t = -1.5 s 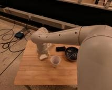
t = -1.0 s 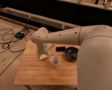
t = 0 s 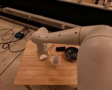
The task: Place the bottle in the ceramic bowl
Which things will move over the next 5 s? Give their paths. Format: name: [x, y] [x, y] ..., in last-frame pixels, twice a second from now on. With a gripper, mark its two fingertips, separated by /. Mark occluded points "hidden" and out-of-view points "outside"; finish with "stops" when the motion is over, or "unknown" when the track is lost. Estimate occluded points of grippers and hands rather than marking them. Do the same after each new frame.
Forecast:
robot's right gripper: [39, 59]/[50, 58] [39, 59]/[50, 58] [39, 59]/[50, 58] [39, 59]/[50, 58] [40, 58]/[51, 57] [41, 52]/[51, 52] [43, 48]/[51, 47] [44, 46]/[52, 46] [44, 46]/[52, 47] stops

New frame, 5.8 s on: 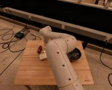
clear plastic bottle with white cap: [47, 47] [49, 46] [51, 45] [55, 46] [61, 48] [67, 51] [71, 54] [69, 53] [65, 51] [62, 50] [64, 48]
robot's right gripper: [47, 47]/[51, 48] [49, 47]/[50, 47] [51, 45]/[51, 45] [56, 45]/[57, 45] [63, 47]/[63, 47] [70, 51]/[71, 51] [73, 53]/[74, 53] [73, 53]/[74, 53] [73, 53]/[73, 53] [63, 50]/[64, 50] [65, 48]/[65, 48]

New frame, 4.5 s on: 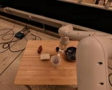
clear plastic bottle with white cap: [62, 50] [64, 48] [67, 47] [68, 47] [69, 47] [69, 47] [69, 47] [69, 47] [68, 48] [69, 48] [69, 49]
robot's right gripper: [63, 50]/[64, 50] [65, 48]/[65, 48] [68, 47]/[69, 47] [70, 47]/[71, 47] [70, 47]/[71, 47] [70, 47]/[71, 47] [70, 47]/[71, 47] [70, 47]/[71, 47] [69, 47]/[70, 47] [69, 47]/[70, 47] [71, 48]/[72, 48]

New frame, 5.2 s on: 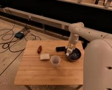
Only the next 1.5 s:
clear plastic bottle with white cap: [70, 50] [71, 51] [72, 52] [72, 53]
robot's right gripper: [71, 49]/[72, 49] [71, 50]/[75, 51] [69, 49]/[79, 53] [69, 50]/[80, 54]

